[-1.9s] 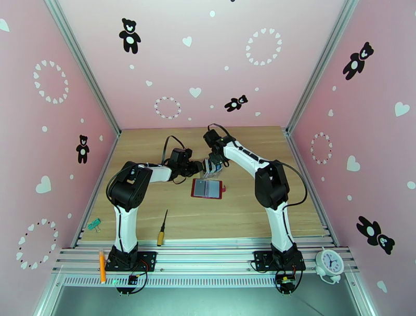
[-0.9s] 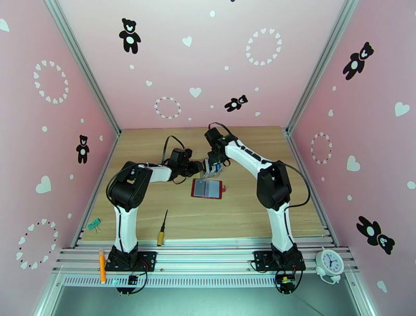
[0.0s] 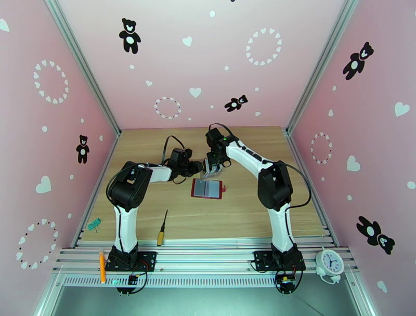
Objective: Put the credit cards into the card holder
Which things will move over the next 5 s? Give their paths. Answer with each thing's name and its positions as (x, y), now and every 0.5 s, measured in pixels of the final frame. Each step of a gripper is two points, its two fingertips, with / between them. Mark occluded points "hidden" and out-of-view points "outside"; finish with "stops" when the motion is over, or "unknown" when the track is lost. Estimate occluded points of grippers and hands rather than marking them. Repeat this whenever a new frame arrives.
blue credit card: (215, 165) (215, 165) (215, 165) (215, 165) (215, 165) (215, 163) (217, 160) (216, 163) (210, 175) (209, 181) (210, 185)
left gripper: (203, 170)/(202, 166) (203, 170)/(202, 166) (203, 170)/(202, 166) (203, 170)/(202, 166) (203, 170)/(202, 166) (203, 170)/(202, 166) (203, 170)/(202, 166) (202, 170)/(201, 166) (199, 169)/(199, 165) (198, 175)/(198, 171) (197, 183)/(197, 179)
right gripper: (211, 166)/(217, 166) (211, 166)/(218, 166) (212, 166)/(217, 166) (213, 166)/(216, 166) (214, 166)/(216, 165) (214, 163)/(216, 163) (217, 158)/(219, 158) (218, 161)/(220, 162) (214, 173)/(215, 176) (213, 179)/(214, 182) (214, 184)/(214, 186)

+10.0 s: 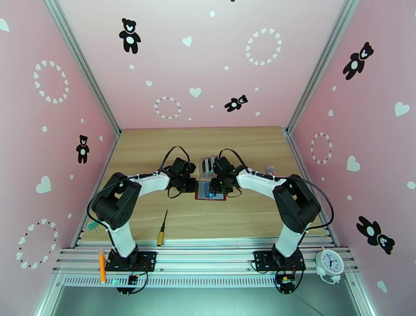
right gripper: (210, 190)/(211, 192) (209, 191)/(211, 192) (206, 191)/(208, 193) (206, 191)/(208, 193) (205, 190)/(207, 192) (204, 189)/(206, 191) (204, 189)/(205, 191) (202, 189)/(203, 191) stops

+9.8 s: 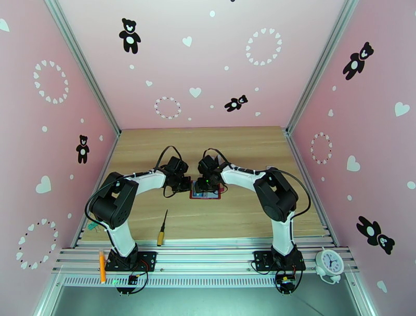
right gripper: (196, 189)/(198, 192) (197, 188)/(199, 191) (199, 187)/(201, 190) (205, 186)/(207, 188) (211, 185)/(213, 187) (217, 186)/(219, 189) (218, 188)/(220, 191) (217, 190)/(219, 192) (216, 189)/(218, 192) (216, 189)/(218, 191) (219, 187)/(220, 189)

